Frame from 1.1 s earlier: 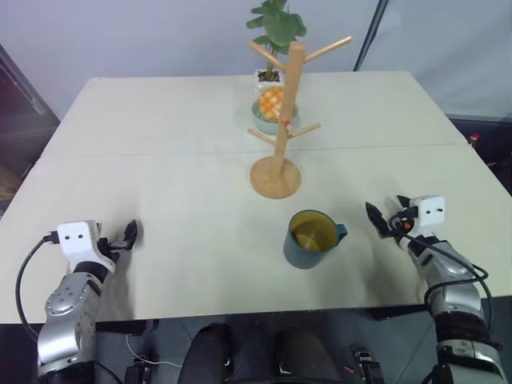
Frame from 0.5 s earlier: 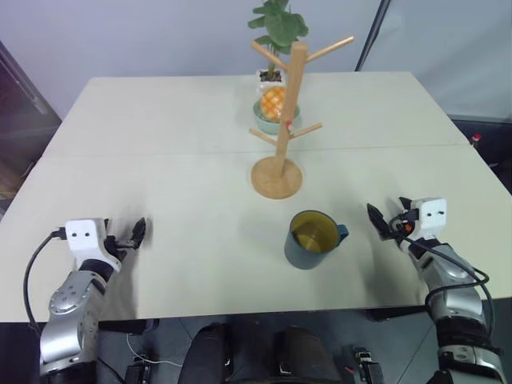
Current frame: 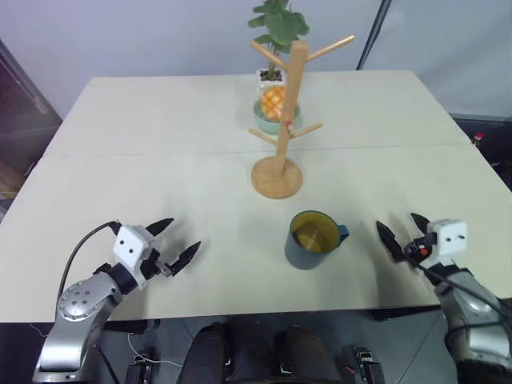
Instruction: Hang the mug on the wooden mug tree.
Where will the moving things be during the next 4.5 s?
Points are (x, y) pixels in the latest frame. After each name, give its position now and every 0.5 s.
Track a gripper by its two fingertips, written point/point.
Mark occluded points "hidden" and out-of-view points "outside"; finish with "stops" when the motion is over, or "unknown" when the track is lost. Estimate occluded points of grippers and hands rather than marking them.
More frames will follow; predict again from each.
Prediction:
blue mug with yellow interior: (312, 239) (312, 239) (312, 239) (313, 234) (314, 229) (298, 196) (278, 167) (269, 150) (275, 150) (278, 154)
left gripper: (174, 218)/(201, 241) (200, 226)/(221, 256) (216, 229)/(232, 264) (218, 224)/(234, 260) (220, 220)/(236, 257) (216, 204)/(234, 241) (212, 185)/(232, 222) (211, 172)/(232, 208) (210, 165)/(232, 202) (206, 162)/(230, 196)
right gripper: (377, 221)/(410, 213) (355, 240)/(387, 224) (333, 246)/(362, 224) (334, 230)/(353, 216) (336, 213)/(343, 207) (319, 175)/(325, 170) (297, 145)/(302, 138) (285, 127)/(290, 119) (294, 127)/(302, 115) (305, 126)/(325, 97)

